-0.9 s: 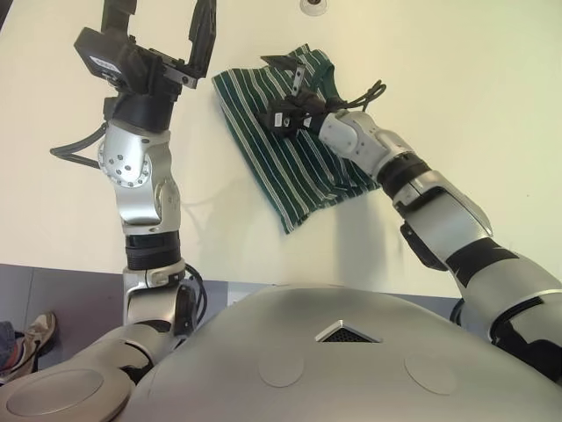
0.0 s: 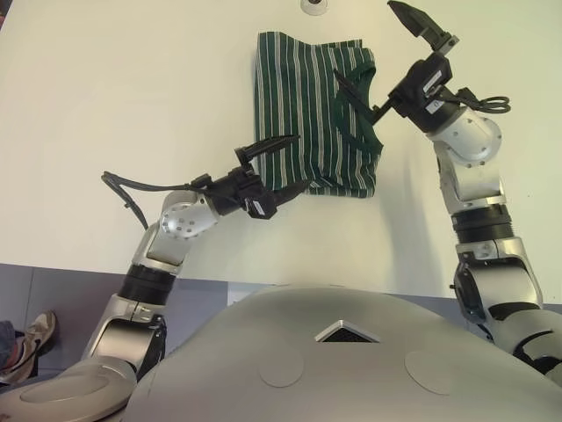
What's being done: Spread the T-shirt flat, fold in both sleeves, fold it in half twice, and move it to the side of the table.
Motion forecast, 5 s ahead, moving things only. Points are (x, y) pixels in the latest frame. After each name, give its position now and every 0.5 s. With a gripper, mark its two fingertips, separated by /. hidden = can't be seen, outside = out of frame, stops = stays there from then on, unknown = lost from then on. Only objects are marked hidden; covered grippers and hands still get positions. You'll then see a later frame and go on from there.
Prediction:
green striped T-shirt: (316, 117) (320, 123) (323, 129) (327, 135) (319, 148) (314, 161) (313, 164) stops
left gripper: (299, 136)/(312, 181) (291, 139)/(301, 181) (282, 142)/(290, 181) (274, 144)/(279, 180) (258, 147)/(265, 183) (241, 155)/(249, 192) (247, 181)/(251, 217) (259, 213)/(259, 247) (262, 229)/(259, 244) (256, 228)/(252, 237) (248, 222)/(244, 229)
right gripper: (387, 2)/(334, 70) (389, 46)/(349, 109) (391, 90)/(365, 148) (393, 134)/(380, 187) (393, 156)/(382, 211) (388, 168)/(381, 225) (377, 185)/(375, 240) (365, 203)/(368, 256) (367, 216)/(368, 249) (374, 225)/(374, 244) (381, 232)/(382, 241)

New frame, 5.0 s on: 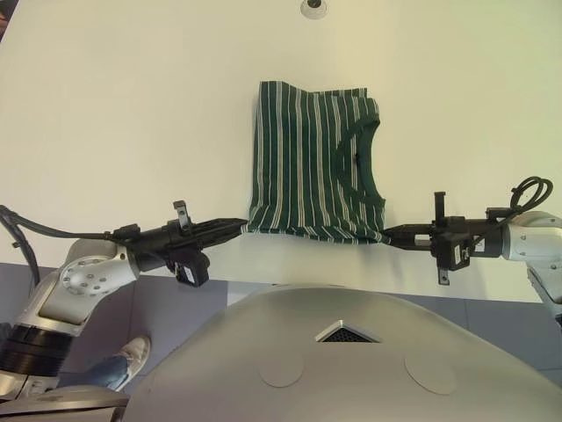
green striped T-shirt: (316, 166) (316, 174) (317, 154) (315, 136) (312, 124) (310, 115) (310, 115) (328, 113) (418, 105) (490, 99) (492, 99)
left gripper: (248, 222)/(244, 229) (235, 193)/(232, 200) (245, 134)/(245, 141) (252, 95)/(253, 100) (258, 74)/(262, 78) (221, 48)/(239, 50) (204, 51)/(231, 52) (190, 54)/(226, 54) (194, 56)/(231, 58) (189, 52)/(230, 56) (161, 27)/(212, 35)
right gripper: (381, 232)/(382, 241) (386, 214)/(388, 222) (379, 149)/(379, 157) (373, 111)/(371, 120) (377, 100)/(367, 114) (388, 75)/(360, 92) (349, 65)/(320, 101) (341, 58)/(309, 105) (449, 69)/(412, 92) (541, 62)/(503, 65) (560, 0)/(534, 0)

